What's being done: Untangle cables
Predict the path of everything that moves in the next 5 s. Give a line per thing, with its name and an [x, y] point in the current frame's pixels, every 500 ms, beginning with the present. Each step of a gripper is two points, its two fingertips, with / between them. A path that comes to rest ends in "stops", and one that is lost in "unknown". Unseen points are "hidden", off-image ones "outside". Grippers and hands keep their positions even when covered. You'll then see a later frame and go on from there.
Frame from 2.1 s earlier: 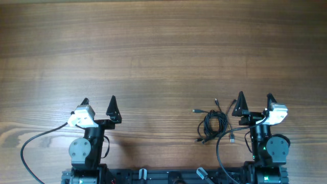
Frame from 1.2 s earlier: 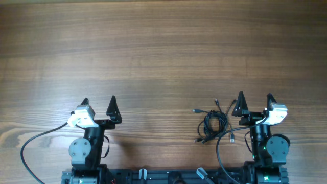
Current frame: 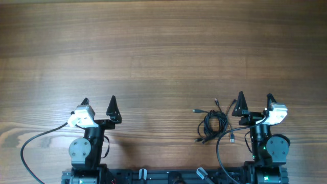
robot's left gripper: [88, 98]/[113, 96] [88, 98]/[113, 96] [88, 98]/[113, 96] [88, 98]/[113, 96] [90, 99]/[115, 98] [95, 91]/[121, 90] [141, 92]/[165, 99] [169, 102]/[192, 111] [191, 109]/[214, 116] [192, 111]/[212, 116] [202, 113]/[212, 116]

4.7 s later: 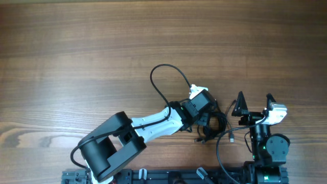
tangled black cable bundle: [215, 123] [216, 127] [212, 115] [199, 91] [195, 85] [201, 92] [207, 99] [206, 96] [207, 96] [214, 101] [227, 94]
robot's left gripper: [196, 112]/[210, 115] [207, 118]/[214, 120] [210, 116]/[210, 116] [187, 73]/[187, 73] [187, 72]/[187, 72] [196, 73]/[196, 73] [205, 89]/[205, 89] [211, 91]/[211, 91] [209, 84]/[209, 84] [217, 102]/[217, 102] [217, 81]/[223, 107]
robot's right gripper: [241, 92]/[267, 94] [241, 92]/[267, 94] [241, 92]/[267, 94] [241, 92]/[267, 94] [228, 97]/[250, 94] [225, 95]/[251, 88] [223, 92]/[247, 78] [221, 96]/[242, 79] [220, 94]/[242, 74] [220, 93]/[242, 71] [242, 73]/[242, 73]

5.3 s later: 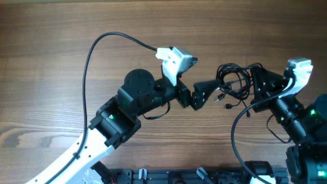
tangled black cable bundle: [235, 83] [228, 84] [227, 83] [222, 82] [218, 84] [219, 89] [224, 97] [224, 94] [223, 87] [219, 84] [212, 83]
robot's left gripper: [198, 60]/[220, 81] [204, 67]/[221, 81] [213, 76]/[213, 76] [209, 83]/[209, 83] [200, 76]/[200, 76] [198, 80]/[198, 81] [214, 94]/[214, 94] [190, 60]/[214, 82] [199, 69]/[216, 79] [210, 77]/[211, 78] [192, 72]/[192, 72]
robot's right gripper: [252, 67]/[253, 67] [241, 67]/[241, 67] [244, 66]/[244, 66] [256, 59]/[257, 59] [239, 79]/[273, 64] [220, 95]/[246, 70] [225, 91]/[226, 91] [238, 72]/[239, 72] [233, 72]/[234, 72] [231, 76]/[231, 75] [228, 75]/[228, 75]

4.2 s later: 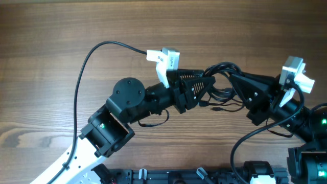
tangled black cable bundle: [223, 85] [216, 83] [210, 82] [203, 81] [206, 80] [205, 75] [209, 72] [204, 81] [206, 77] [207, 76] [205, 83]
robot's left gripper: [205, 73]/[214, 79] [208, 77]/[209, 77] [191, 71]/[191, 71] [190, 70]/[190, 70] [205, 87]/[205, 87] [186, 64]/[186, 64] [181, 62]/[181, 62] [193, 71]/[193, 71] [200, 71]/[200, 71] [186, 65]/[186, 65] [165, 59]/[193, 68]
robot's right gripper: [231, 75]/[232, 74] [231, 75]/[231, 74] [228, 75]/[228, 75] [216, 98]/[237, 69] [220, 92]/[222, 88] [226, 79]/[226, 78] [242, 61]/[242, 60] [219, 85]/[243, 60] [216, 84]/[219, 79] [221, 69]/[221, 68] [222, 71]/[222, 71]

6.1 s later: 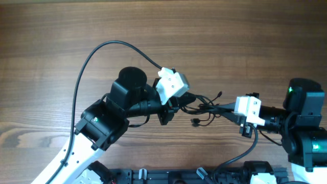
tangled black cable bundle: [203, 107] [201, 106] [199, 105] [203, 125] [204, 130] [204, 130] [204, 130] [194, 80] [184, 77] [186, 79] [185, 82]
robot's left gripper: [194, 98]/[194, 98] [181, 63]/[182, 63] [169, 65]/[184, 51] [174, 74]/[190, 83] [157, 70]/[181, 76] [153, 73]/[178, 77] [153, 73]/[178, 77] [158, 73]/[181, 78] [164, 75]/[185, 89] [162, 73]/[180, 85] [175, 85]/[175, 85]
robot's right gripper: [211, 109]/[212, 107] [211, 112]/[212, 109] [213, 109]/[213, 108] [211, 113]/[211, 110] [207, 113]/[221, 99] [215, 110]/[233, 127] [206, 129]/[212, 138] [201, 80]/[201, 80] [192, 78]/[192, 78] [189, 82]/[189, 82] [189, 82]/[189, 82]

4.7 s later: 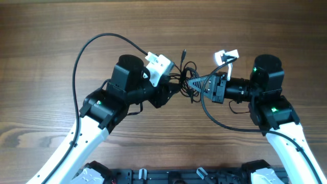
tangled black cable bundle: [186, 80] [184, 83] [183, 89] [182, 87] [185, 82] [188, 74] [187, 72] [185, 71] [183, 70] [180, 70] [178, 70]
robot's left gripper: [171, 79]/[180, 87] [176, 77]/[176, 77] [161, 79]/[179, 96] [176, 95]/[177, 96] [146, 68]/[146, 68] [136, 73]/[161, 82] [168, 79]/[182, 88] [176, 65]/[176, 65] [140, 56]/[144, 55] [148, 70]/[173, 80] [169, 71]/[169, 71]
robot's right gripper: [189, 82]/[189, 82] [191, 82]/[191, 82] [188, 88]/[188, 87] [188, 82]/[188, 82] [194, 76]/[194, 76] [196, 69]/[196, 69] [193, 66]/[193, 67] [198, 72]/[198, 72] [202, 69]/[202, 69] [198, 55]/[198, 56] [191, 64]/[191, 64]

